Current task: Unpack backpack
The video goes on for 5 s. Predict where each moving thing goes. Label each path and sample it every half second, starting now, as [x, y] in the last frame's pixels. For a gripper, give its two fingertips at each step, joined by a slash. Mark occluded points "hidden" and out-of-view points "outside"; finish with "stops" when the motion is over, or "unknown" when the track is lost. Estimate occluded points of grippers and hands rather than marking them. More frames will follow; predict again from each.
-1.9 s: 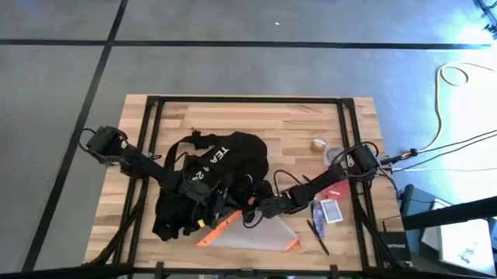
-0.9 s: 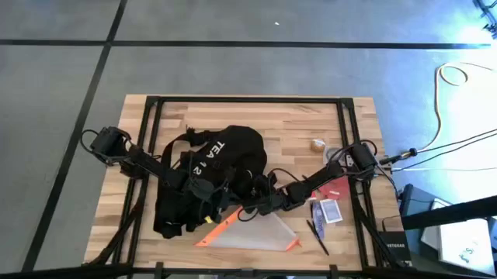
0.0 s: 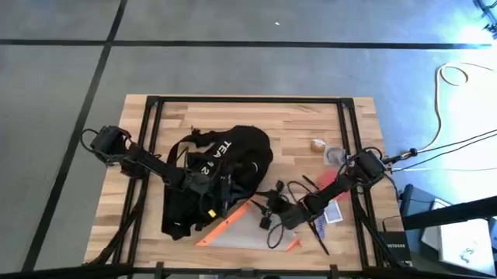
coiled white cable: hidden hidden hidden hidden hidden hidden [288, 176] [299, 166] [311, 156] [318, 152] [318, 155]
left gripper: [243, 191]/[240, 195] [241, 193]/[238, 196] [242, 193]/[239, 196] [242, 193]/[239, 196] [242, 193]/[239, 197] [241, 194]/[238, 197] [241, 195]/[238, 198] [241, 195]/[238, 198] [241, 195]/[238, 198] [239, 196]/[236, 199] [236, 199]/[233, 202]
right gripper: [256, 192]/[250, 200] [239, 186]/[235, 195] [236, 185]/[233, 194] [235, 186]/[233, 191] [253, 182]/[252, 186] [277, 177]/[275, 180] [297, 171]/[296, 174] [305, 163]/[304, 166] [312, 154]/[312, 158] [305, 156]/[305, 160] [277, 173]/[276, 177]

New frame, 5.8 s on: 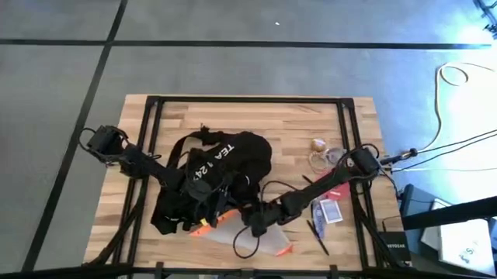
black backpack: [214, 180] [213, 179] [212, 178] [211, 177] [211, 177] [211, 178] [213, 179] [214, 179] [216, 175] [218, 169] [219, 165]
left gripper: [231, 205]/[228, 208] [232, 198]/[227, 208] [232, 191]/[226, 209] [232, 184]/[224, 209] [209, 170]/[202, 191] [207, 166]/[197, 183] [203, 172]/[194, 182] [200, 172]/[196, 177] [203, 162]/[200, 165] [205, 147]/[204, 150] [200, 139]/[198, 143]
right gripper: [231, 200]/[228, 205] [234, 197]/[232, 201] [238, 194]/[236, 198] [241, 191]/[239, 195] [243, 188]/[241, 192] [243, 187]/[241, 191] [243, 186]/[241, 190] [243, 186]/[241, 190] [245, 185]/[243, 189] stops

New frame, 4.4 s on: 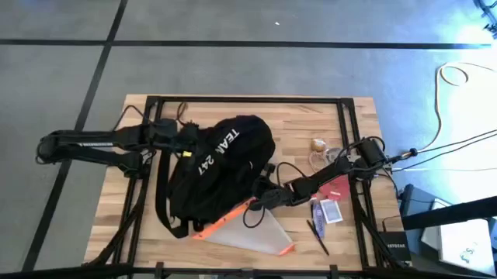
black backpack: [217, 170] [219, 165] [217, 166] [212, 160] [212, 161] [209, 160] stops
left gripper: [207, 149]/[205, 152] [200, 139]/[198, 143] [200, 139]/[198, 143] [201, 137]/[200, 140] [201, 138]/[199, 141] [199, 137]/[198, 140] stops
right gripper: [248, 184]/[245, 188] [248, 181]/[246, 185] [236, 181]/[234, 188] [228, 174]/[225, 188] [230, 174]/[227, 188] [229, 178]/[225, 194] [230, 179]/[224, 198] [230, 176]/[226, 191] [224, 175]/[221, 187] stops

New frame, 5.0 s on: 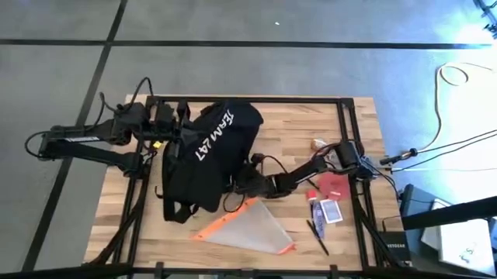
black backpack: [209, 157] [210, 159] [212, 157] [210, 155] [206, 156] [201, 143] [199, 159] [196, 165] [194, 165] [194, 165] [186, 157]
left gripper: [198, 134]/[197, 137] [199, 136]/[198, 139] [203, 138]/[202, 142] [196, 147]/[194, 150] [189, 159]/[188, 162] [179, 142]/[179, 145] [179, 150]/[177, 153] [187, 154]/[184, 157] [191, 133]/[181, 153] [211, 151]/[204, 170] [200, 145]/[197, 148]
right gripper: [221, 174]/[220, 187] [235, 173]/[233, 188] [235, 173]/[233, 188] [235, 173]/[233, 188] [238, 172]/[236, 188] [245, 170]/[244, 188] [245, 170]/[243, 190] [245, 171]/[242, 190] [249, 165]/[248, 184] [244, 140]/[245, 157] [238, 137]/[249, 143]

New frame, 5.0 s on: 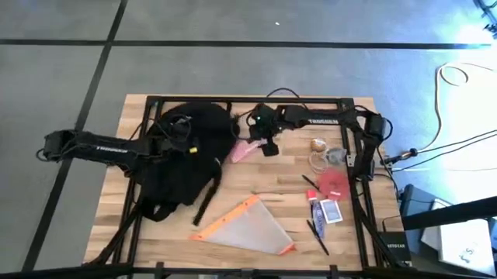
pink packet: [245, 150] [243, 149] [242, 148] [251, 149] [281, 144] [294, 140] [294, 142] [294, 140] [296, 136] stops
left gripper: [200, 145]/[197, 148] [196, 139]/[193, 143] [196, 140]/[192, 143] [195, 143]/[192, 146] [195, 143]/[192, 146] [196, 141]/[193, 145] [201, 137]/[194, 149] [208, 134]/[197, 156] [212, 131]/[201, 157] [211, 126]/[211, 150] [211, 125]/[211, 150]
right gripper: [238, 137]/[249, 143] [235, 143]/[247, 149] [236, 146]/[243, 149] [247, 145]/[251, 147] [278, 140]/[282, 142] [293, 136]/[297, 139] [289, 138]/[292, 141] [284, 136]/[288, 138] [285, 132]/[289, 135] [284, 128]/[288, 130] [285, 128]/[289, 130]

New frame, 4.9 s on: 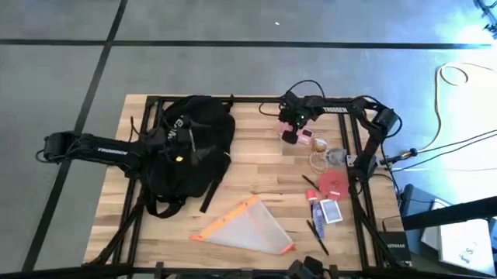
pink packet: [296, 133] [296, 133] [296, 133] [294, 133] [282, 139] [266, 153] [265, 155] [264, 158] [268, 151] [272, 140] [298, 143]
left gripper: [211, 126]/[211, 150] [212, 125]/[212, 149] [212, 125]/[213, 148] [212, 125]/[214, 148] [213, 128]/[217, 150] [238, 144]/[235, 164] [246, 146]/[244, 162] [255, 148]/[252, 160] [261, 144]/[259, 152] [266, 139]/[265, 143] [292, 134]/[290, 139]
right gripper: [285, 128]/[289, 130] [285, 128]/[289, 130] [285, 128]/[289, 130] [283, 126]/[287, 129] [275, 129]/[279, 132] [259, 143]/[263, 146] [259, 146]/[263, 149] [258, 149]/[262, 151] [270, 142]/[275, 146] [286, 134]/[293, 140] [308, 143]/[317, 150]

